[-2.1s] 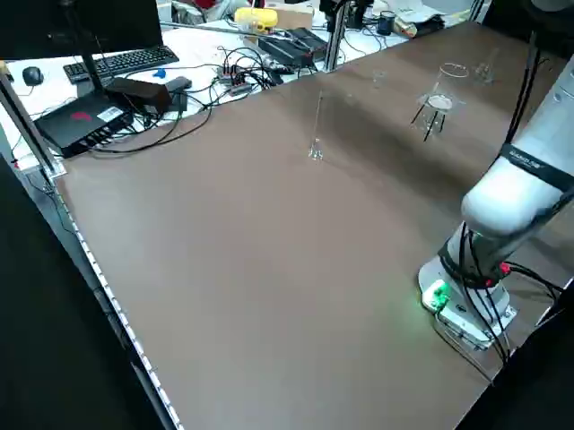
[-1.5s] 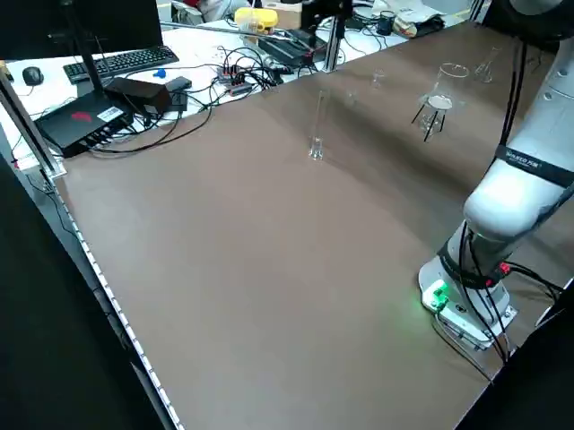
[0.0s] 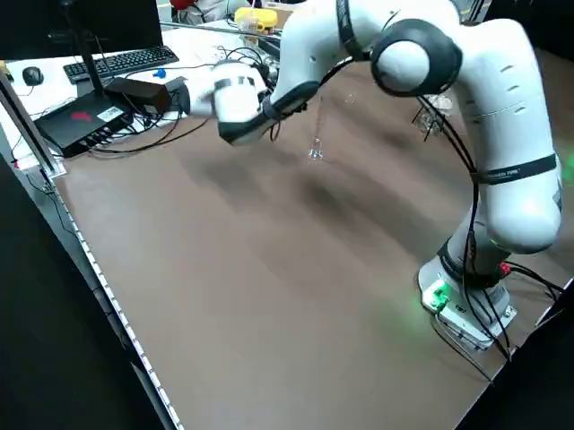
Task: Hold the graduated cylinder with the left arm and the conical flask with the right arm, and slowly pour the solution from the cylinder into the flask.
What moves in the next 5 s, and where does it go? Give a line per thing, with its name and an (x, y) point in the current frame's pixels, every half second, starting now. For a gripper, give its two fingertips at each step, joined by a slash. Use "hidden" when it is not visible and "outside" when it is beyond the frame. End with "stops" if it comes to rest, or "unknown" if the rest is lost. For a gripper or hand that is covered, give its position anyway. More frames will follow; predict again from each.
glass graduated cylinder: (319, 125) (319, 125) (319, 125) (319, 125) (319, 125) (319, 125) (319, 125) (319, 124) (319, 124) (318, 113) (324, 97)
left gripper: (267, 97)/(289, 113) (283, 103)/(304, 118) (299, 110)/(319, 122) (310, 114)/(329, 126) (311, 116)/(330, 127) (314, 116)/(330, 125) (317, 117)/(329, 124) (317, 117)/(329, 123) (317, 117)/(328, 123) (316, 106)/(327, 111) (323, 90)/(335, 95)
right gripper: outside outside outside (497, 43)/(518, 47) (491, 48)/(513, 55) (489, 50)/(508, 58) (487, 52)/(502, 61) stops

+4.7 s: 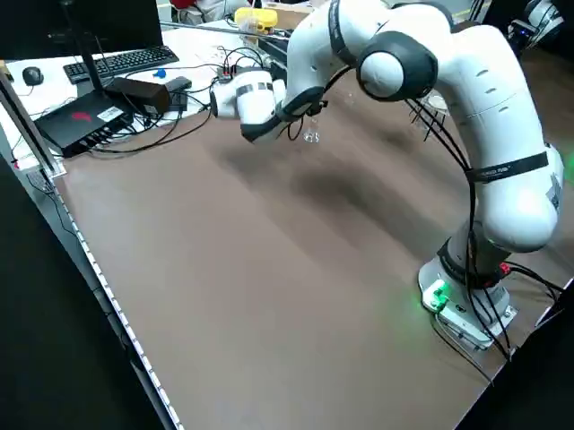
glass graduated cylinder: (317, 107) (331, 89) (346, 72) (363, 62) (381, 57) (400, 53) (409, 55) (416, 58) (420, 60) stops
glass conical flask: hidden hidden (486, 67) (486, 66) (487, 65) (487, 64) (489, 55) (492, 45) hidden hidden hidden
left gripper: (315, 99)/(326, 105) (331, 81)/(343, 87) (347, 62)/(359, 68) (364, 54)/(375, 61) (382, 53)/(391, 60) (399, 51)/(406, 59) (409, 53)/(415, 61) (416, 56)/(422, 64) (420, 57)/(425, 67) stops
right gripper: (489, 54)/(499, 60) (489, 54)/(499, 60) (489, 54)/(499, 59) (489, 53)/(499, 58) (489, 52)/(499, 57) (489, 50)/(499, 55) (491, 42)/(501, 46) (493, 31)/(503, 36) (495, 23)/(505, 27) (496, 15)/(506, 20) (498, 8)/(508, 13)

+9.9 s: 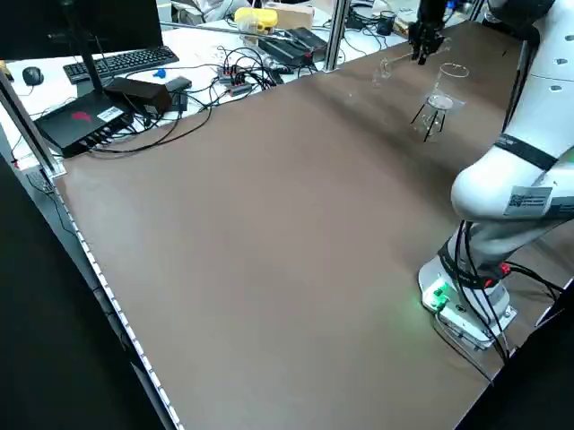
glass graduated cylinder: (417, 56) (413, 47) (394, 52) (368, 67) (346, 90) (323, 112) (316, 118) (311, 124) stops
left gripper: (415, 56)/(422, 64) (413, 44)/(420, 52) (393, 47)/(403, 54) (368, 60)/(379, 67) (345, 83)/(357, 89) (323, 105)/(335, 111) (316, 111)/(329, 118) (311, 116)/(324, 123) (297, 110)/(313, 119) (282, 101)/(300, 113) (272, 90)/(293, 104)
right gripper: (497, 5)/(507, 10) (493, 5)/(503, 9) (487, 7)/(497, 11) (481, 11)/(491, 16) (475, 17)/(485, 22) (469, 24)/(480, 28) (466, 28)/(477, 32) (462, 31)/(473, 36) (460, 35)/(472, 39) (459, 38)/(471, 43) (458, 42)/(470, 46)

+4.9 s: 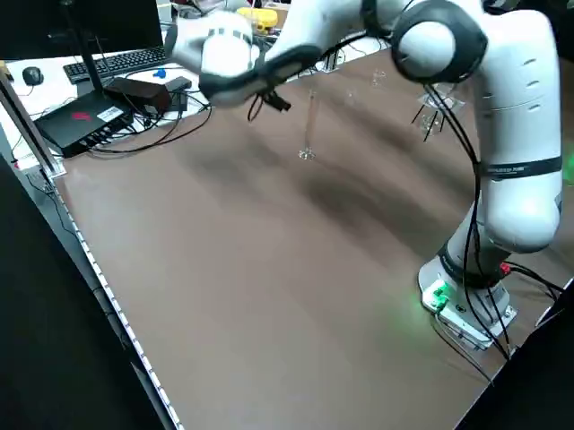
left gripper: (269, 93)/(289, 108) (294, 73)/(320, 78) (316, 54)/(349, 50) (321, 45)/(353, 41) (327, 36)/(358, 33) (331, 30)/(361, 27) (330, 29)/(359, 26) (330, 28)/(357, 24) (332, 25)/(359, 21) (333, 22)/(361, 18) (334, 20)/(362, 16)

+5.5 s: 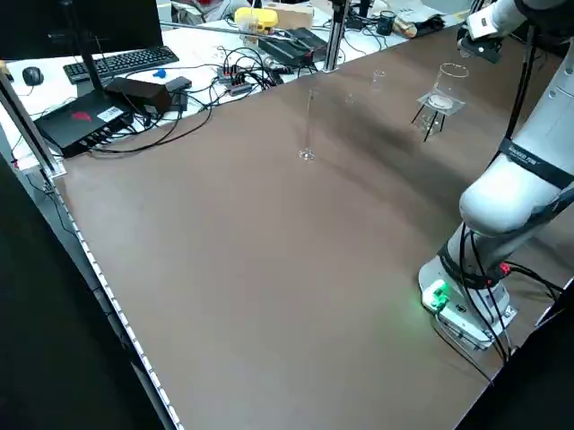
glass conical flask: (468, 43) (468, 44) (467, 45) (467, 45) (468, 42) (469, 38) (470, 32) (473, 19) (476, 6) (477, 16) (478, 34)
right gripper: (458, 46)/(470, 52) (458, 46)/(469, 53) (458, 47)/(469, 53) (458, 47)/(468, 54) (458, 45)/(469, 51) (458, 41)/(469, 48) (458, 39)/(470, 46) outside outside outside (478, 26)/(489, 30)

